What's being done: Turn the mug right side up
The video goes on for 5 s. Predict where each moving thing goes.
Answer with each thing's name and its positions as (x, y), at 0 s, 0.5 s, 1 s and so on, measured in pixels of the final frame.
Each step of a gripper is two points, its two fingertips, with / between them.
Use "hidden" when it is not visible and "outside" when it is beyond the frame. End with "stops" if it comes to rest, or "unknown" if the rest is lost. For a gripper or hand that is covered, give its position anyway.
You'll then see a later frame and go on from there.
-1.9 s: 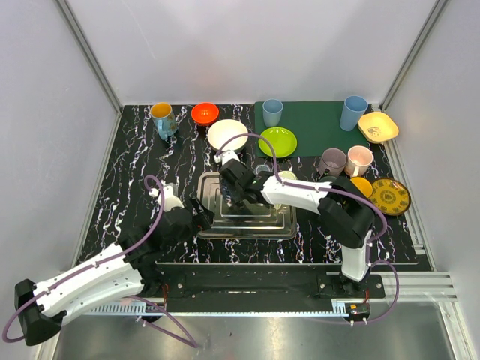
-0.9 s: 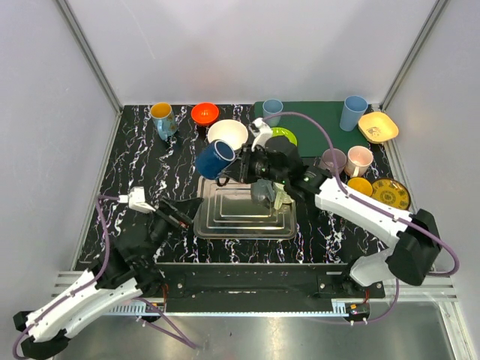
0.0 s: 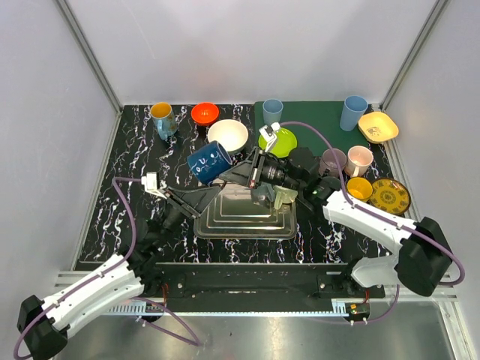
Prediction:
dark blue mug: (209, 163) (212, 160) (216, 160) (216, 159) (193, 155) (177, 150) (175, 145) stops
left gripper: (220, 185)/(221, 188) (223, 181)/(225, 183) (226, 182)/(228, 184) (225, 181)/(227, 184) (197, 168)/(201, 172) (178, 157)/(184, 161) (177, 152)/(184, 155) (176, 154)/(188, 159) (170, 158)/(188, 177) (162, 162)/(182, 181) (163, 163)/(182, 184)
right gripper: (219, 175)/(221, 178) (222, 174)/(224, 178) (225, 177)/(227, 180) (229, 181)/(231, 184) (244, 188)/(251, 195) (261, 190)/(272, 202) (269, 191)/(279, 203) (271, 193)/(279, 203) (271, 198)/(284, 204) (271, 202)/(285, 205) (273, 206)/(284, 208)

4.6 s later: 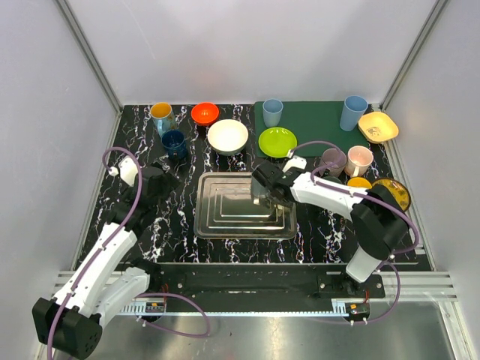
pale green mug: hidden hidden (275, 192) (251, 179) (230, 164) (239, 166) (240, 163) (225, 179) (215, 190) (220, 198) (221, 199)
left gripper: (161, 163)/(180, 182) (164, 163)/(183, 184) (178, 169)/(192, 184) (205, 184)/(208, 188) (219, 184)/(220, 187) (221, 189)/(213, 196) (230, 196)/(223, 202) (209, 199)/(205, 204) (189, 202)/(186, 207) (192, 203)/(188, 208) (196, 203)/(191, 209)
right gripper: (271, 203)/(285, 205) (274, 207)/(284, 209) (269, 206)/(276, 209) (248, 193)/(251, 197) (228, 182)/(231, 185) (231, 180)/(233, 183) (229, 176)/(230, 180) (220, 192)/(222, 195) (212, 201)/(215, 204) (217, 208)/(221, 212) (219, 210)/(223, 214)

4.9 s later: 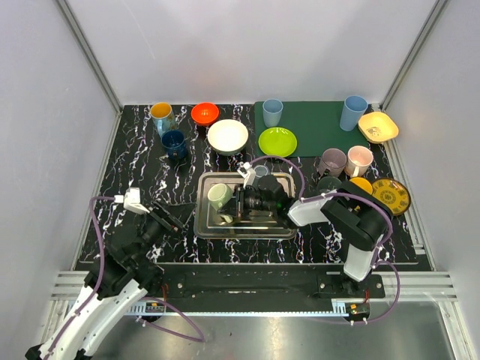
pale green mug: (221, 199) (222, 202) (222, 202) (222, 202) (222, 202) (224, 200) (227, 199) (219, 197) (213, 183) (209, 175) (206, 174)
left gripper: (195, 203)/(191, 209) (201, 204)/(198, 209) (199, 205)/(196, 211) (183, 207)/(185, 224) (177, 208)/(176, 226) (174, 209)/(174, 226) (175, 209)/(174, 225) (194, 208)/(191, 216) (210, 202)/(208, 206) (218, 197)/(216, 200) (218, 195)/(217, 198)
right gripper: (217, 210)/(221, 214) (228, 212)/(235, 217) (219, 212)/(228, 214) (217, 214)/(226, 214) (216, 215)/(225, 215) (219, 210)/(227, 210) (222, 208)/(230, 208) (222, 207)/(227, 211) (219, 197)/(222, 201) (217, 191)/(219, 194) (215, 191)/(217, 194)

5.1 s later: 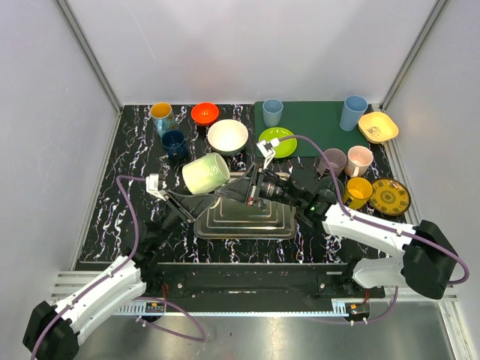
pale green mug: (205, 174) (205, 173) (203, 171) (167, 162) (148, 158) (144, 150) stops
grey-blue mug: (259, 184) (259, 184) (259, 184) (259, 184) (259, 184) (259, 184) (259, 184) (259, 184) (259, 184) (258, 184) (251, 171)
left gripper: (217, 195)/(216, 198) (216, 196)/(215, 199) (215, 193)/(215, 196) (176, 179)/(181, 185) (156, 171)/(162, 175) (147, 162)/(156, 160) (143, 161)/(158, 150) (174, 151)/(190, 172) (170, 162)/(188, 185) (171, 166)/(190, 188) (198, 177)/(201, 187)
right gripper: (215, 191)/(217, 194) (214, 193)/(216, 196) (213, 190)/(216, 193) (244, 187)/(251, 200) (263, 188)/(270, 204) (264, 189)/(270, 206) (259, 188)/(264, 205) (252, 198)/(265, 200) (253, 197)/(263, 197) (255, 197)/(263, 197) (252, 183)/(256, 186)

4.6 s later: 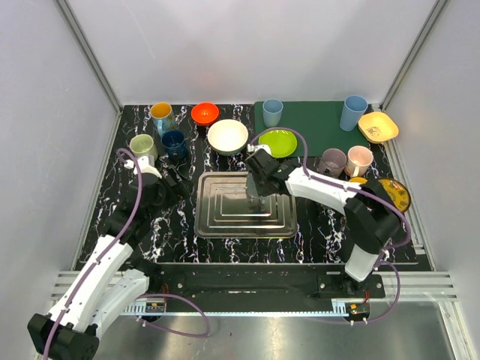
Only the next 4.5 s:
grey-blue mug: (257, 184) (248, 167) (237, 161) (236, 159) (236, 154) (212, 161) (151, 193) (133, 188) (127, 171) (127, 168)
left gripper: (171, 166)/(191, 189) (208, 181)/(205, 187) (228, 184)/(228, 190) (237, 182)/(238, 185) (240, 175)/(241, 178) (219, 180)/(219, 183) (156, 201)/(160, 206) (136, 196)/(143, 195) (129, 185)/(140, 179) (122, 182)/(139, 171)
right gripper: (256, 196)/(263, 196) (251, 179)/(254, 182) (242, 173)/(244, 176) (240, 173)/(242, 176) (241, 171)/(244, 175) (243, 181)/(248, 186) (256, 183)/(268, 192) (260, 190)/(272, 199) (262, 194)/(274, 203) (261, 195)/(273, 203)

